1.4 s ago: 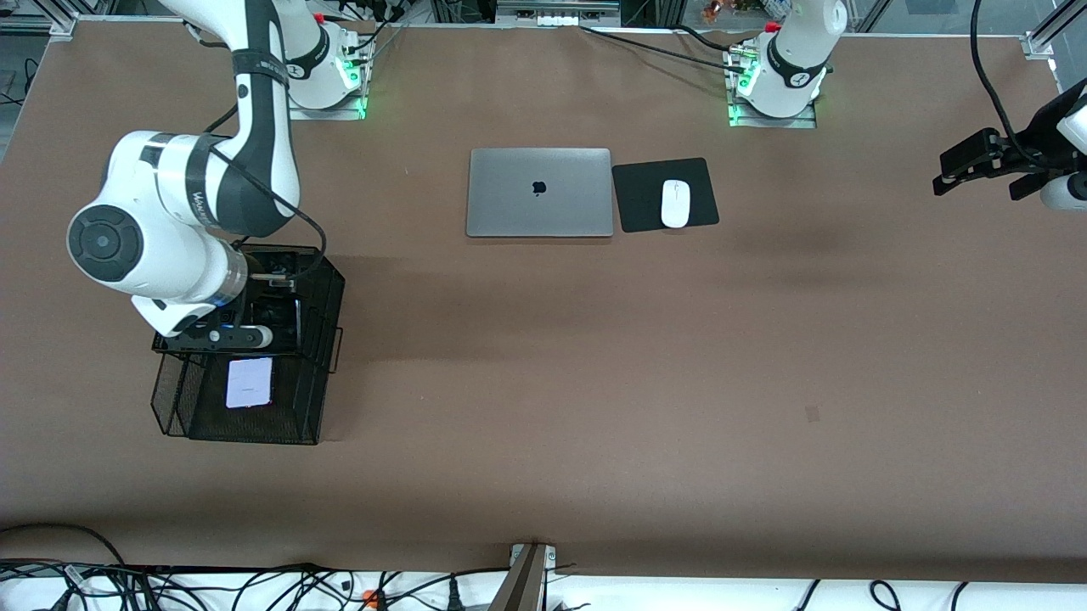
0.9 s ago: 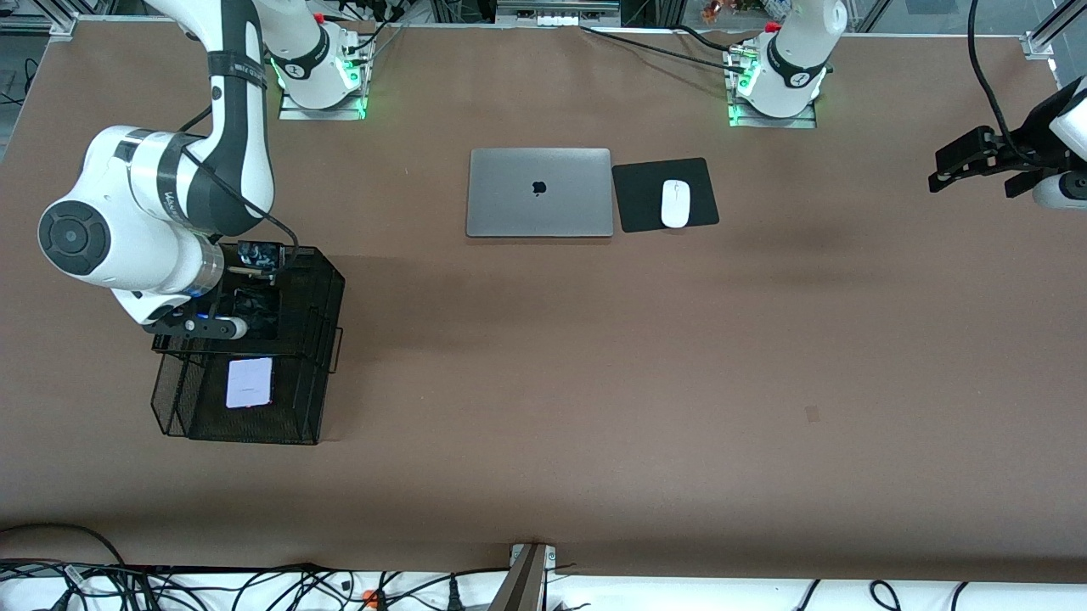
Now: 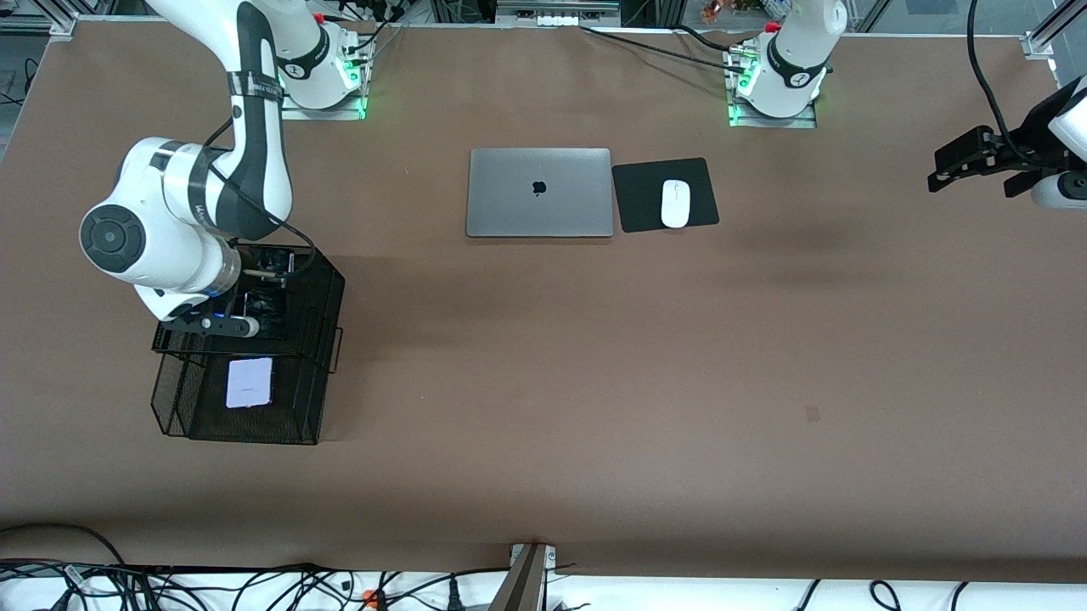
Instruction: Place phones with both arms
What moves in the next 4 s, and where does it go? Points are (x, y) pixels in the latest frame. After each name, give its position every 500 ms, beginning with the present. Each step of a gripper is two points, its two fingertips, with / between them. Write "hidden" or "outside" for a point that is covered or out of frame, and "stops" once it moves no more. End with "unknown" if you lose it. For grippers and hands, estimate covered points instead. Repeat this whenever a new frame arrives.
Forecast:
robot's left gripper: (932, 184)/(1002, 189) (932, 184)/(1002, 189) (931, 186)/(1001, 191) (917, 188)/(987, 194) (917, 189)/(987, 195) (900, 201)/(969, 208) stops
robot's right gripper: (250, 282)/(291, 287) (253, 283)/(294, 288) (259, 293)/(300, 297) (253, 297)/(301, 301) (192, 265)/(245, 270) (183, 270)/(236, 272) (158, 269)/(215, 267) (167, 270)/(224, 266) (165, 254)/(228, 250)

